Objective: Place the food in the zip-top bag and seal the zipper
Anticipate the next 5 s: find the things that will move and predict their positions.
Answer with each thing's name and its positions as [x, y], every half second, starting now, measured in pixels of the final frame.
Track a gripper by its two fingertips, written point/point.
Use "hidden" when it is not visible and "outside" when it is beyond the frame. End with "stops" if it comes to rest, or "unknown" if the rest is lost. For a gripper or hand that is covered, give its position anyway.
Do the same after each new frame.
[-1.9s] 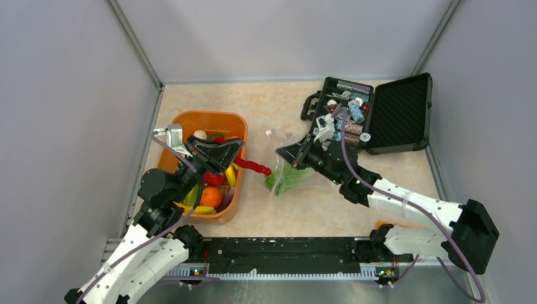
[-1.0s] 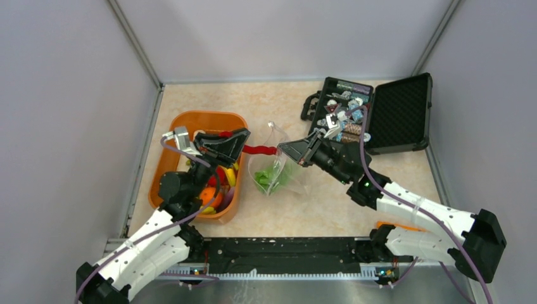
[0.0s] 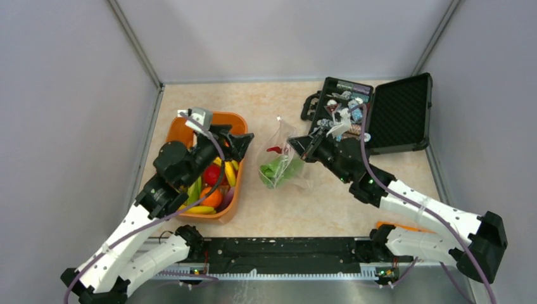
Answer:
clear zip-top bag: [283, 156] [289, 160] [294, 162] stops
red chili pepper: [278, 151] [285, 154] [289, 155] [288, 156] [288, 156] [288, 156] [288, 156] [288, 156] [286, 157] stops
green lettuce leaf: [280, 170] [284, 174] [287, 176] stops
red pomegranate: [214, 176] [214, 176] [214, 176] [214, 176] [214, 176] [213, 174] hidden [221, 149] [234, 144] [254, 143] [269, 154]
robot's left gripper: [233, 126]/[253, 134] [206, 139]/[231, 138] [202, 161]/[225, 155] [204, 171]/[226, 165] [205, 176]/[225, 171] [207, 175]/[222, 171] [207, 166]/[222, 162] [210, 157]/[224, 154] [221, 145]/[233, 144] [247, 139]/[253, 147] [266, 158]/[273, 168]

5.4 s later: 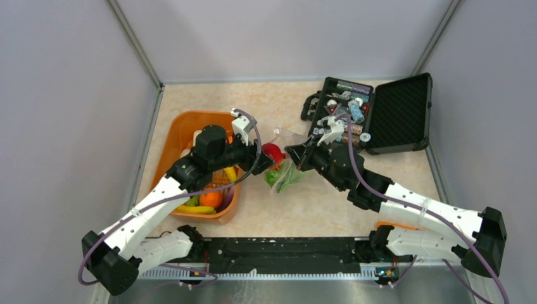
red pomegranate: [270, 155] [269, 154] [272, 152] [276, 150] [279, 149] [289, 155] [299, 160] [300, 160] [303, 160] stops
robot's left gripper: [263, 153]/[274, 161] [258, 153]/[271, 160] [265, 153]/[277, 160] [271, 149]/[282, 154] [271, 148]/[283, 154] [275, 151]/[286, 159] [262, 142]/[276, 152] [254, 156]/[268, 163] [265, 160]/[270, 163] [270, 155]/[270, 155] [273, 151]/[273, 151]

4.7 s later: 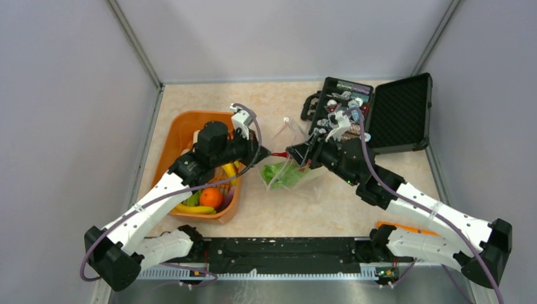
red chili pepper: [282, 155] [283, 155] [285, 154] [293, 149] [289, 155] [283, 159] [281, 160] stops
robot's left gripper: [271, 152]/[271, 152] [274, 150]/[274, 150] [275, 146]/[275, 146] [290, 135]/[290, 135] [285, 143]/[286, 144] [245, 134]/[267, 142] [202, 145]/[227, 141] [211, 144]/[232, 140] [227, 136]/[242, 135] [227, 142]/[242, 141] [230, 140]/[241, 139]
robot's right gripper: [287, 147]/[296, 146] [283, 143]/[293, 141] [293, 147]/[293, 147] [308, 141]/[308, 141] [304, 144]/[304, 144] [293, 147]/[293, 147] stops

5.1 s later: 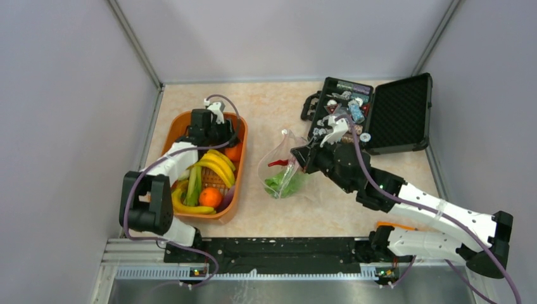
orange fruit: [232, 152] [232, 152] [232, 151] [232, 147] [229, 136] [238, 138] [250, 145] [268, 159] [271, 158] [277, 160] [280, 155]
robot's left gripper: [229, 141]/[239, 140] [224, 141]/[239, 140] [227, 149]/[241, 149] [228, 148]/[239, 147] [219, 136]/[231, 136] [223, 130]/[233, 133] [242, 143]/[248, 151] [260, 154]/[267, 163] [260, 151]/[269, 158] [267, 157]/[277, 164] [271, 150]/[281, 156]

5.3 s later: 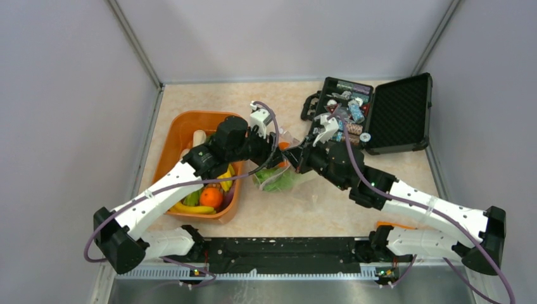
orange fruit: [282, 152] [285, 160] [289, 165] [291, 161] stops
dark green avocado: [215, 141] hidden [215, 141] [215, 141] [215, 141] hidden hidden [215, 141] [218, 144] [221, 147] [223, 149]
robot's left gripper: [276, 151]/[286, 157] [279, 150]/[284, 153] [283, 155]/[289, 159] [283, 162]/[287, 166] [282, 160]/[290, 164] [251, 140]/[272, 148] [210, 133]/[234, 132] [208, 135]/[228, 134] [212, 142]/[228, 142] [213, 148]/[233, 147] [215, 151]/[233, 150]
robot's right gripper: [282, 150]/[282, 150] [286, 147]/[286, 147] [289, 146]/[289, 146] [290, 146]/[290, 146] [291, 145]/[291, 145] [295, 145]/[295, 145] stops

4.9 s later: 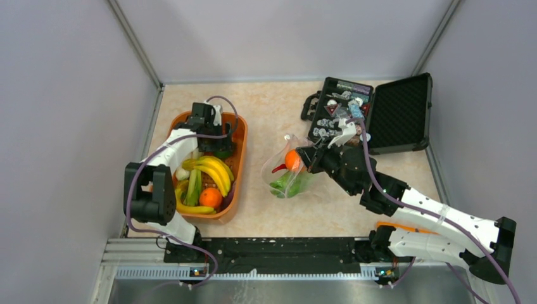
clear zip-top bag: [293, 167] [293, 167] [292, 167] [293, 168] [294, 166] [297, 164] [305, 169] [305, 165] [301, 160] stops
green lettuce leaf: [290, 184] [290, 184] [290, 184] [291, 183] [293, 180] [293, 176] [301, 179] [302, 177] [300, 173] stops
orange fruit: [294, 160] [294, 160] [294, 160] [294, 160] [295, 158] [297, 156] [303, 160] [304, 155] stops
dark green avocado: [223, 149] [225, 148] [230, 141] [249, 141] [271, 155] [279, 155] [286, 156] stops
robot's left gripper: [215, 151]/[232, 150] [220, 151]/[233, 150] [214, 137]/[227, 136] [247, 144]/[256, 150] [266, 160]/[275, 165] [271, 157]/[283, 159] [276, 154]/[289, 158] [277, 158]/[296, 166] [273, 155]/[292, 166] [262, 166]/[279, 178] [272, 178]/[287, 185]
robot's right gripper: [297, 147]/[297, 147] [297, 147]/[297, 147] [297, 148]/[297, 148] [293, 148]/[293, 148] [293, 144]/[293, 144] [293, 141]/[293, 141] [292, 145]/[292, 145] [300, 143]/[300, 143] [303, 140]/[303, 140] [299, 137]/[299, 137] [296, 136]/[296, 136]

